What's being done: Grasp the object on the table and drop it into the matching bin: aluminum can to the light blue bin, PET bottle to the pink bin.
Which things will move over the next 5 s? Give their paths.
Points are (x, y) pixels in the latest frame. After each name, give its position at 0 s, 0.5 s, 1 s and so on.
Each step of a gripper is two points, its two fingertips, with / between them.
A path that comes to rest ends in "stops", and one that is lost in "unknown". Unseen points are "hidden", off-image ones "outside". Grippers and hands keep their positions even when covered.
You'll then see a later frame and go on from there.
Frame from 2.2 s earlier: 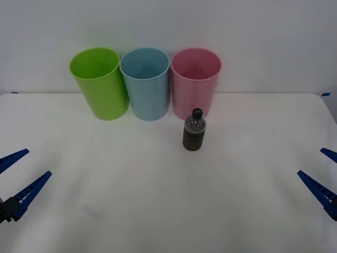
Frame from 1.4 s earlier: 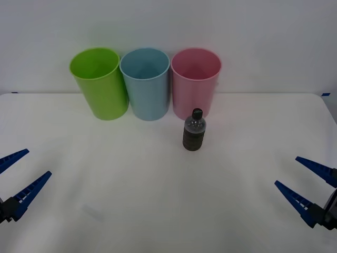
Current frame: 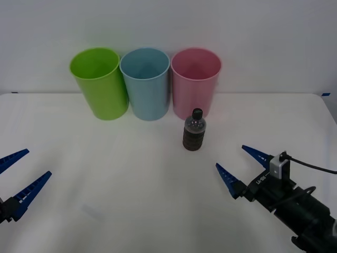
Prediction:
PET bottle with black cap: (194, 131) (194, 131) (194, 131) (194, 131) (194, 131) (194, 131) (194, 131) (193, 131) (193, 132) (195, 128) (198, 124)
robot's right gripper: (218, 163)/(242, 147) (203, 156)/(229, 141) (193, 151)/(220, 137) (185, 145)/(212, 132) (179, 138)/(205, 126) (176, 133)/(201, 122) (175, 132)/(201, 121) (179, 130)/(198, 122) (185, 128)/(192, 125) (186, 126)/(193, 123) (188, 121)/(196, 116)

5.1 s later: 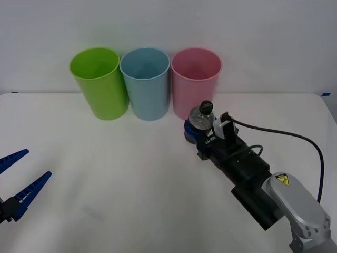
PET bottle with black cap: (199, 123) (210, 106) (220, 90) (222, 73) (222, 56) (214, 46) (205, 38) (202, 33) (201, 32) (199, 46) (190, 79)
robot's right gripper: (189, 118)/(196, 114) (195, 109)/(203, 104) (205, 85)/(213, 80) (216, 64)/(223, 59) (210, 50)/(217, 46) (198, 43)/(205, 40) (190, 35)/(198, 32) (191, 31)/(198, 29) (190, 30)/(197, 27) (188, 31)/(201, 26) (182, 34)/(209, 24)

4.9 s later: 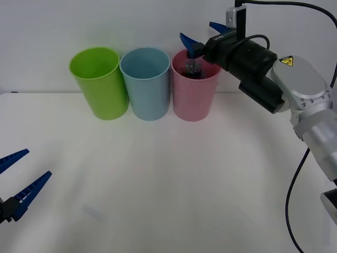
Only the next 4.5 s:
PET bottle with black cap: (192, 76) (189, 83) stops
robot's right gripper: (182, 33)/(209, 23) (188, 38)/(214, 27) (199, 51)/(225, 38) (211, 75)/(236, 59) (224, 111)/(249, 90) (242, 150)/(268, 125) (259, 180)/(283, 151) (279, 197)/(301, 166) (290, 200)/(313, 172) (291, 206)/(313, 177)

